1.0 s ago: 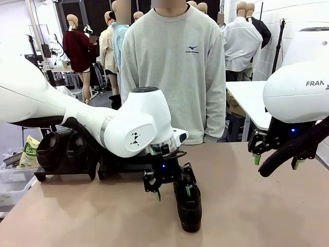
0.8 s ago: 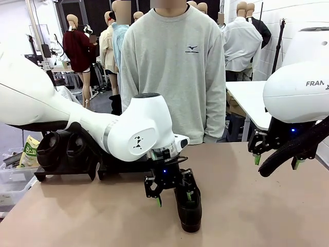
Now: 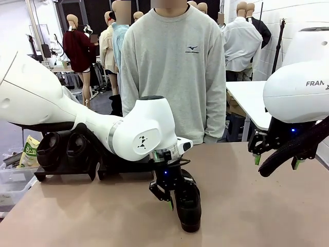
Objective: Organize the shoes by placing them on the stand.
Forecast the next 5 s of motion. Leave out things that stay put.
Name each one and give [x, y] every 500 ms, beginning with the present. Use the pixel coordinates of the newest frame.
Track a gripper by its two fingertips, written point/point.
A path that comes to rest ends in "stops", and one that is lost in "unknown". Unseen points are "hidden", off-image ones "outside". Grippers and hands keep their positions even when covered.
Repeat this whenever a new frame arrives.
black leather shoe: [188, 201] [187, 201] [182, 169] [151, 143] [141, 136] [137, 136] [137, 139] [138, 141] stops
robot's left gripper: [183, 208]/[173, 208] [179, 208]/[178, 208] [173, 179]/[172, 179] [138, 147]/[137, 147] [127, 140]/[126, 141] [127, 144]/[126, 144] [129, 148]/[128, 148] [129, 150]/[128, 150] [135, 146]/[124, 147] [139, 135]/[119, 138] [139, 135]/[118, 138]

